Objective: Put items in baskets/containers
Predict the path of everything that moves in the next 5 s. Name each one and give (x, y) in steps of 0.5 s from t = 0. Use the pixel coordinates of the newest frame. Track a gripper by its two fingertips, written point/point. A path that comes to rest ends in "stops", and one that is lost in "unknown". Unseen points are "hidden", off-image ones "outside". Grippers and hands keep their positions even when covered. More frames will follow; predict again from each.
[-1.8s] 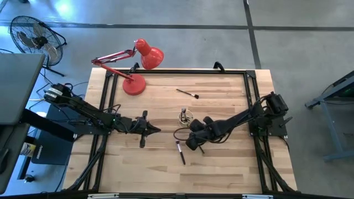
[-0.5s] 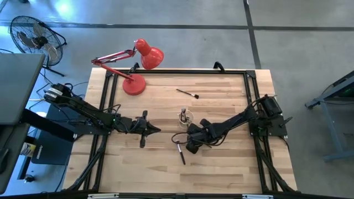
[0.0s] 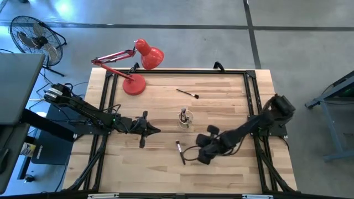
thin brown-handled brush: hidden hidden (210, 123) (193, 119) (184, 118) stops
robot's left gripper: (161, 131)/(161, 131) (161, 133)/(161, 133) (161, 133)/(161, 133) (161, 133)/(161, 133) (161, 133)/(161, 133) (160, 134)/(160, 134) (160, 134)/(160, 134) (160, 133)/(160, 133) (164, 125)/(164, 125) (174, 138)/(174, 138) (177, 141)/(177, 142)
robot's right gripper: (200, 144)/(200, 144) (209, 131)/(209, 131) (208, 122)/(208, 121) (195, 112)/(195, 112) (180, 115)/(180, 115) (179, 115)/(180, 114) (180, 115)/(180, 113) (190, 107)/(193, 102) (214, 123)/(214, 123) (218, 134)/(218, 134) (219, 135)/(219, 135)

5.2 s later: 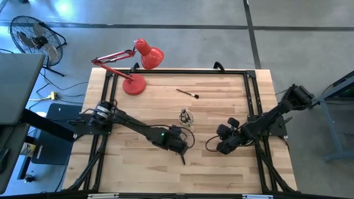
black makeup brush with purple tip: (181, 153) (181, 153) (181, 153) (177, 154) (172, 154) (169, 151) (173, 143) (181, 128) (184, 128) (184, 133) (185, 127)
robot's left gripper: (176, 140)/(178, 141) (176, 139)/(180, 141) (177, 139)/(181, 142) (175, 141)/(178, 143) (175, 142)/(175, 142) (174, 135)/(174, 135) (179, 116)/(179, 116) (186, 99)/(186, 99) (188, 105)/(188, 105) (189, 113)/(191, 114) (188, 108)/(191, 112)

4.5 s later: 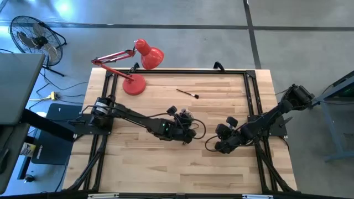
black makeup brush with purple tip: (184, 133) (185, 127) (185, 122) (185, 117) stops
slender brush with black bristles: (188, 93) (188, 93) (188, 93) (188, 93) (188, 93) (188, 93) (188, 93) (191, 94) (195, 95) (208, 100) (209, 105)
robot's left gripper: (189, 113)/(191, 114) (188, 108)/(191, 112) (181, 128)/(181, 129) (166, 126)/(166, 126) (161, 127)/(161, 127) stops
robot's right gripper: (216, 133)/(216, 133) (216, 133)/(216, 133) (216, 133)/(216, 133) (214, 126)/(214, 126) (206, 110)/(208, 108) (201, 92)/(203, 90) (196, 96)/(199, 94) (196, 97)/(198, 95) (200, 99)/(200, 99) (215, 104)/(215, 104) (225, 108)/(225, 108)

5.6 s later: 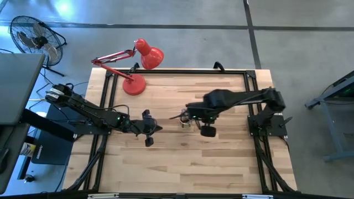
robot's left gripper: (162, 129)/(162, 129) (162, 131)/(162, 131) (162, 132)/(162, 132) (162, 132)/(162, 132) (162, 132)/(162, 132) (162, 132)/(162, 132) (162, 131)/(162, 131) (163, 132)/(163, 132) (163, 122)/(163, 122) (149, 114)/(149, 114) (141, 113)/(141, 113)
robot's right gripper: (207, 119)/(207, 119) (203, 116)/(203, 116) (203, 115)/(203, 115) (202, 115)/(202, 115) (195, 114)/(196, 112) (190, 113)/(190, 112) (202, 121)/(202, 121) (211, 132)/(211, 132) (213, 134)/(213, 134) stops

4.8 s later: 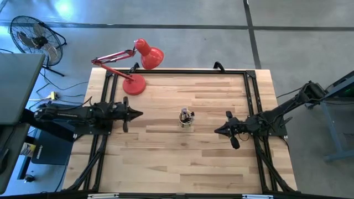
robot's right gripper: (215, 132)/(215, 132) (215, 131)/(215, 131) (217, 123)/(217, 123) (220, 116)/(220, 116) (224, 111)/(224, 111) (223, 116)/(223, 116) stops

